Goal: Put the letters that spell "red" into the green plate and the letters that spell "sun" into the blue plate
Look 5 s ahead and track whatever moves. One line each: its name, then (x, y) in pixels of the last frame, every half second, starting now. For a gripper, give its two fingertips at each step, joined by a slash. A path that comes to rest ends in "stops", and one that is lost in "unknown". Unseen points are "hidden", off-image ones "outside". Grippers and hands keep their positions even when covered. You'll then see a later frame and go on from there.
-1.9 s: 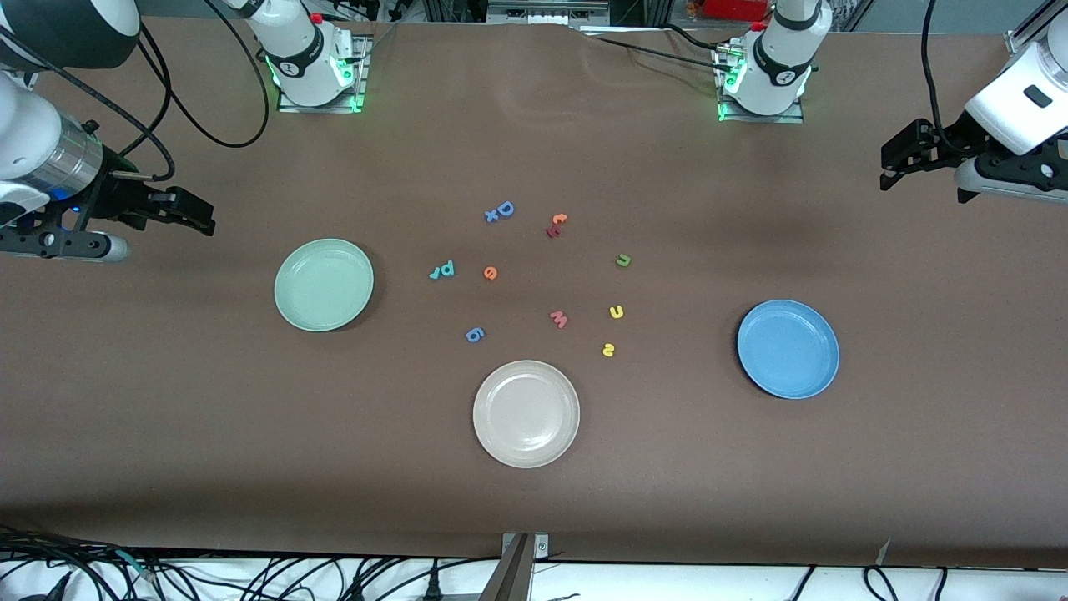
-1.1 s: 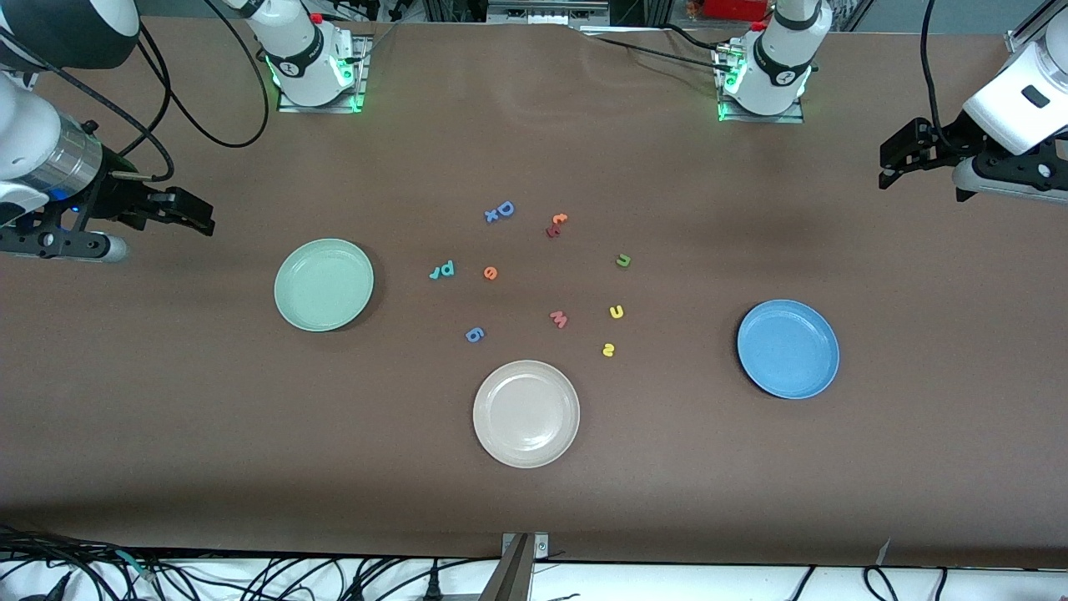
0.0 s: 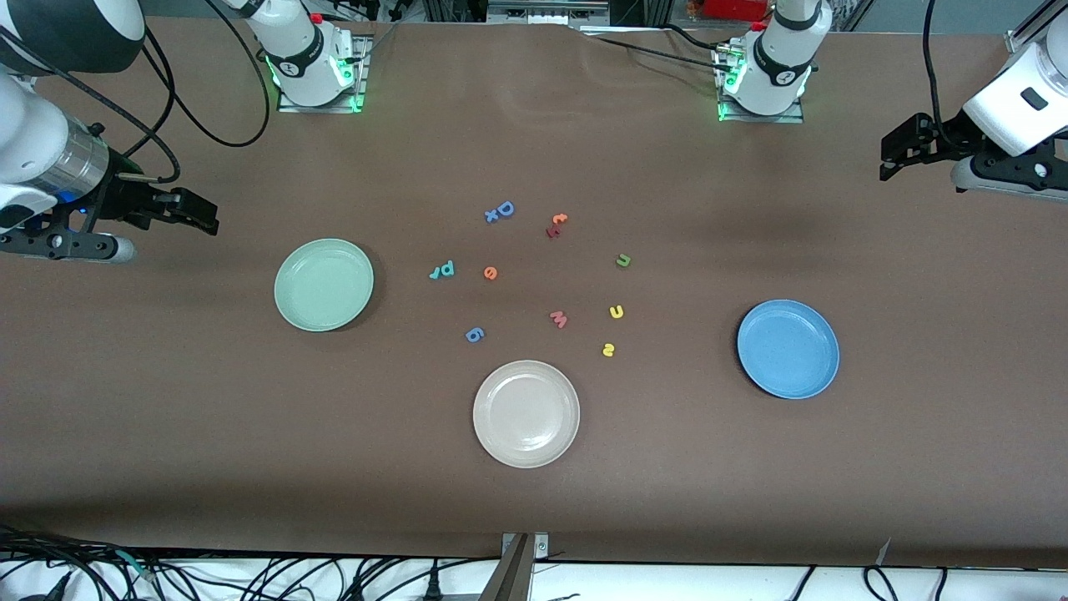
robot's right gripper: (154, 225)/(215, 230) (154, 225)/(215, 230) (154, 225)/(215, 230) (156, 225)/(217, 229) (158, 225)/(219, 229) (160, 224)/(220, 229) (161, 224)/(221, 229) (161, 224)/(221, 229) (161, 224)/(221, 229) (172, 221)/(231, 229) (260, 219)/(314, 236)

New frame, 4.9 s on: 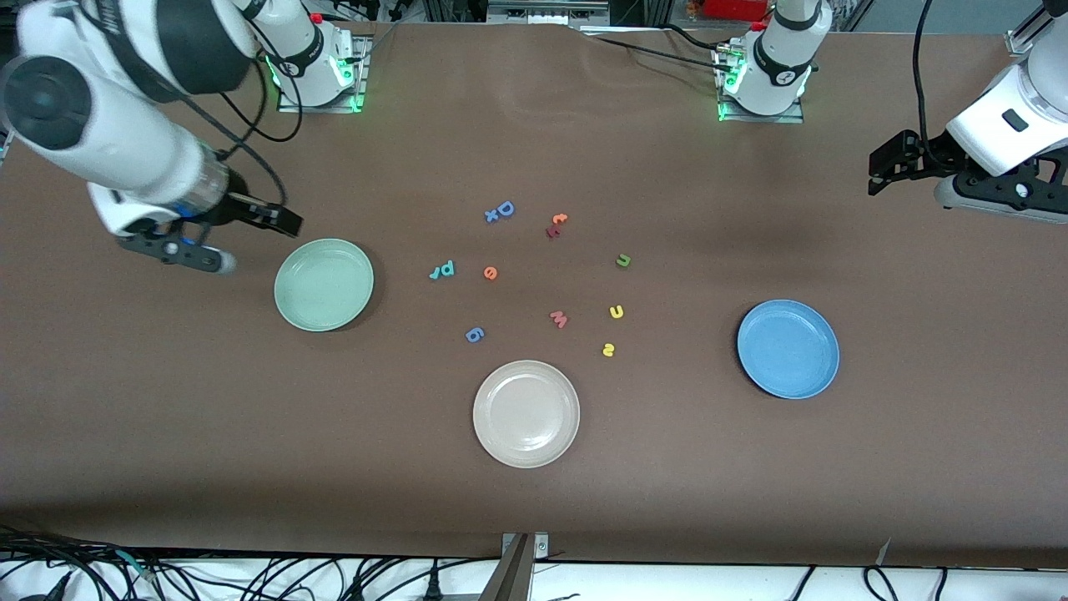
robot's left gripper: (872, 189)/(941, 201) (872, 189)/(941, 201) (872, 189)/(941, 201) (871, 189)/(940, 201) (871, 189)/(940, 201) (871, 189)/(940, 201) (871, 189)/(939, 201) (871, 189)/(939, 201) (870, 189)/(939, 201) (870, 189)/(939, 201) (847, 195)/(913, 210)
robot's right gripper: (237, 216)/(292, 232) (344, 231)/(391, 254) (390, 244)/(431, 267) (421, 243)/(456, 267) (434, 251)/(463, 279) (437, 256)/(460, 280) (437, 259)/(457, 280) (440, 262)/(455, 278) stops

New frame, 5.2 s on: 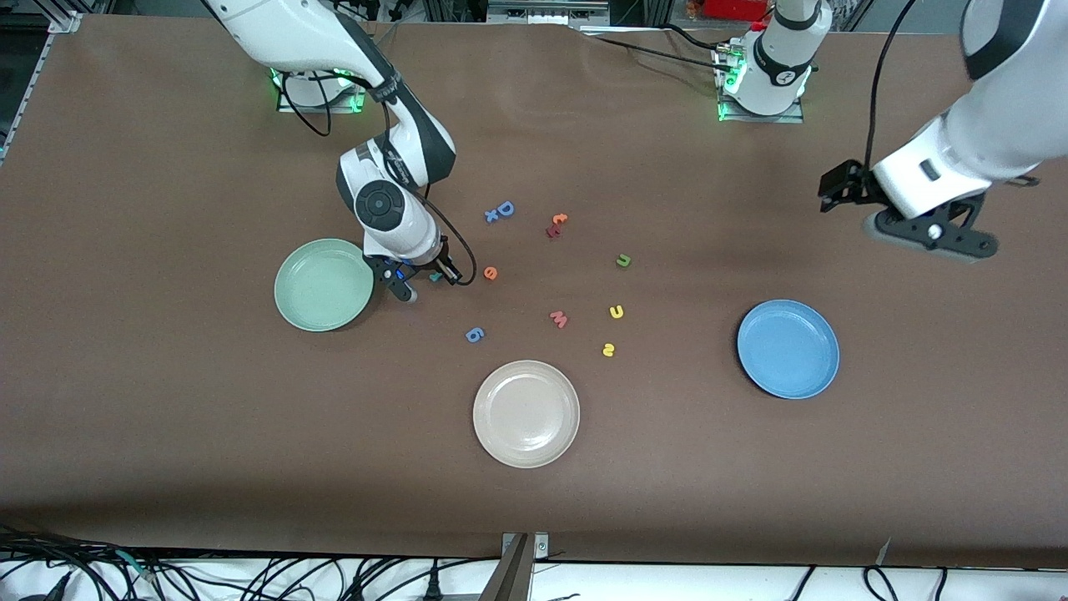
robot's left gripper: (825, 206)/(887, 223) (754, 261)/(807, 279) (700, 283)/(748, 301) (656, 296)/(701, 312) (617, 299)/(658, 314) (604, 305)/(643, 320) (612, 311)/(628, 318) (613, 311)/(626, 317) (637, 314)/(651, 319) (707, 332)/(721, 338) (751, 335)/(764, 342)
robot's right gripper: (442, 262)/(451, 272) (402, 250)/(412, 260) (313, 257)/(326, 264) (296, 263)/(309, 268) (295, 276)/(309, 281) (286, 275)/(314, 285) (286, 271)/(317, 282) (292, 265)/(332, 282) (322, 256)/(361, 277) (369, 245)/(406, 268) (400, 249)/(434, 272)

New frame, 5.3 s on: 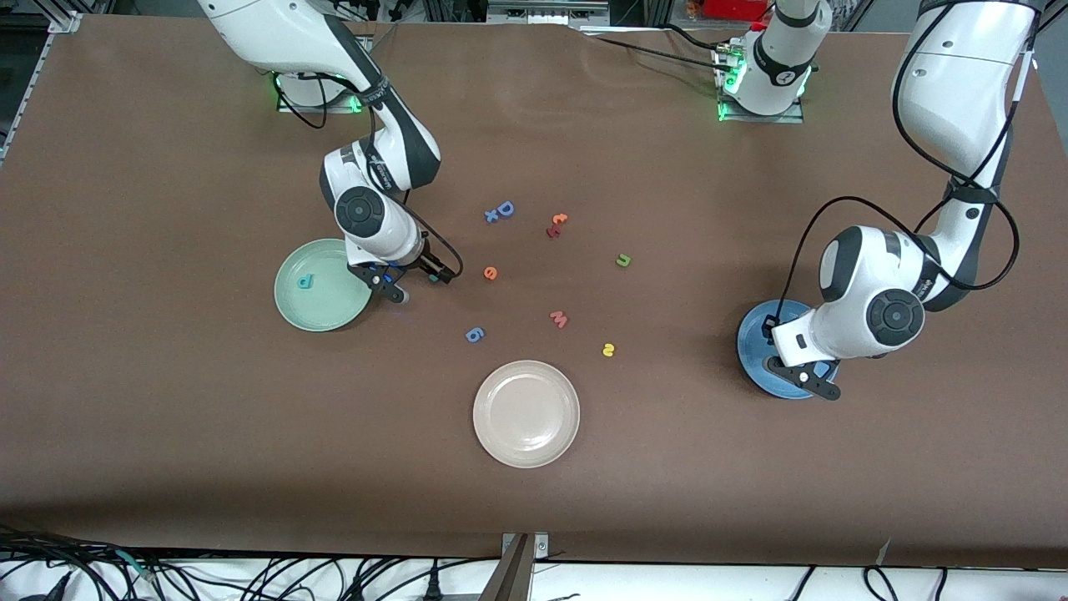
robot's left gripper: (771, 340)/(784, 346) (766, 351)/(779, 358) (753, 346)/(792, 368) (714, 330)/(757, 351) (640, 304)/(686, 316) (615, 280)/(657, 288) (603, 257)/(644, 265) (606, 252)/(641, 260) (614, 254)/(632, 258) (620, 260)/(632, 262) (680, 282)/(693, 285)
robot's right gripper: (411, 252)/(444, 274) (419, 260)/(447, 281) (425, 267)/(444, 281) (431, 272)/(439, 277) (432, 272)/(438, 276) (418, 263)/(425, 268) (338, 269)/(346, 273) (323, 272)/(331, 275) (322, 274)/(333, 278) (318, 270)/(337, 278) (355, 252)/(395, 269)

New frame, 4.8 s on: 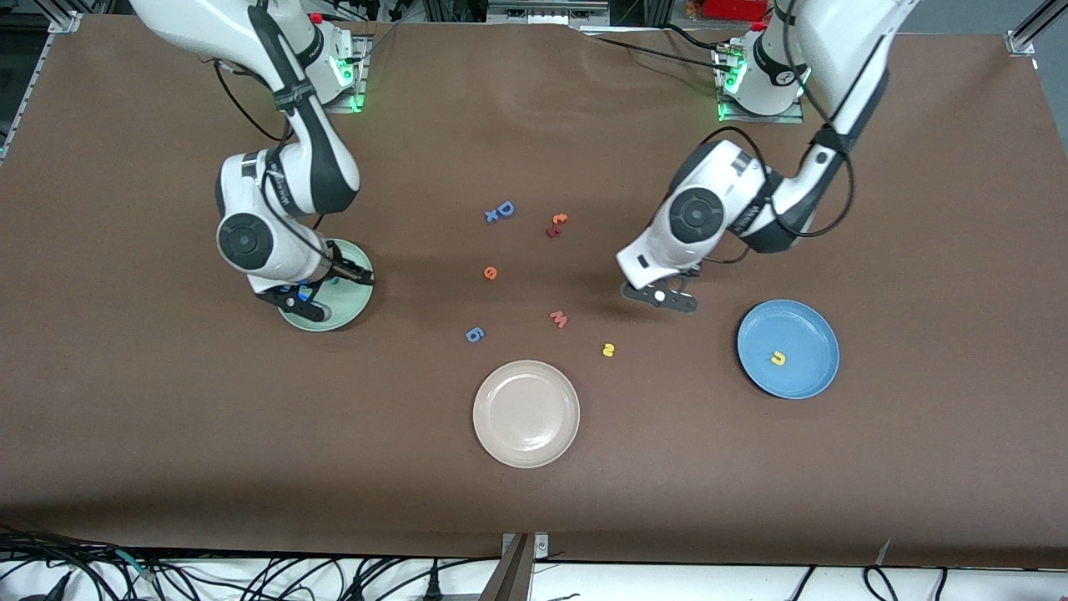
robot's left gripper: (649, 268)/(661, 271) (735, 299)/(747, 304) (771, 313)/(783, 318) (771, 318)/(786, 323) (749, 313)/(791, 331) (708, 306)/(752, 325) (638, 296)/(683, 311) (605, 315)/(648, 330) (596, 333)/(637, 347) (591, 340)/(620, 351) (602, 351)/(613, 354)
robot's right gripper: (333, 260)/(365, 274) (405, 241)/(447, 255) (467, 256)/(506, 266) (481, 265)/(507, 271) (484, 267)/(502, 272) (484, 270)/(500, 273) (485, 270)/(497, 273) (466, 270)/(479, 273) (399, 268)/(412, 271) (332, 280)/(346, 282) (340, 277)/(354, 278)

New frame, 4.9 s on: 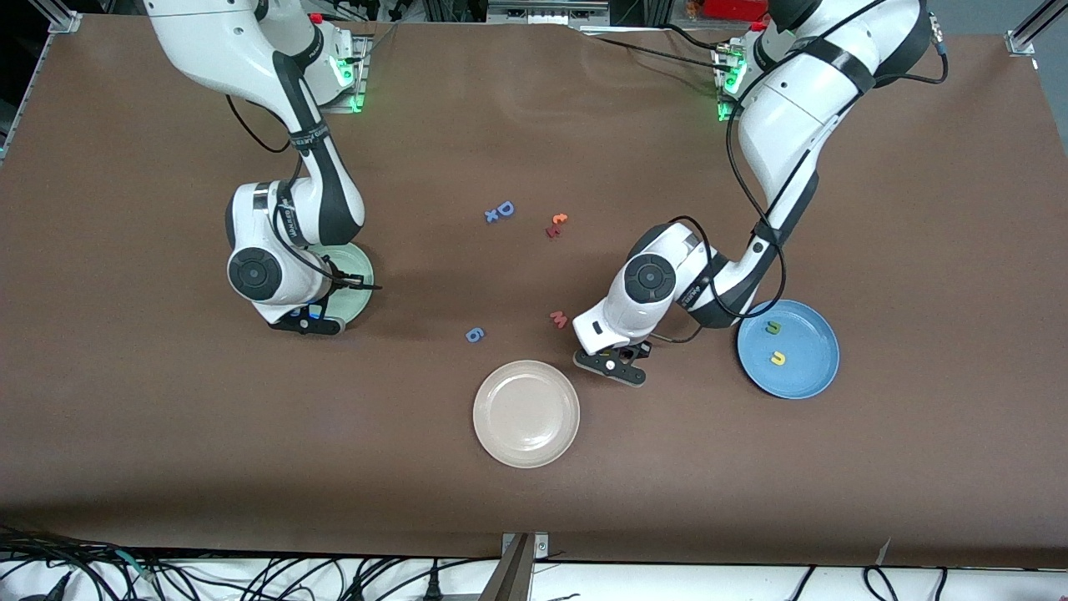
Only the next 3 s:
robot's left gripper: (602, 349)/(612, 352) (621, 348)/(631, 352) (703, 349)/(714, 354) (787, 345)/(797, 351) (801, 339)/(810, 345) (802, 340)/(818, 349) (785, 327)/(828, 351)
robot's right gripper: (336, 280)/(349, 281) (344, 274)/(365, 277) (317, 269)/(361, 274) (285, 257)/(335, 262) (243, 240)/(300, 245) (187, 223)/(250, 227) (159, 241)/(224, 245)

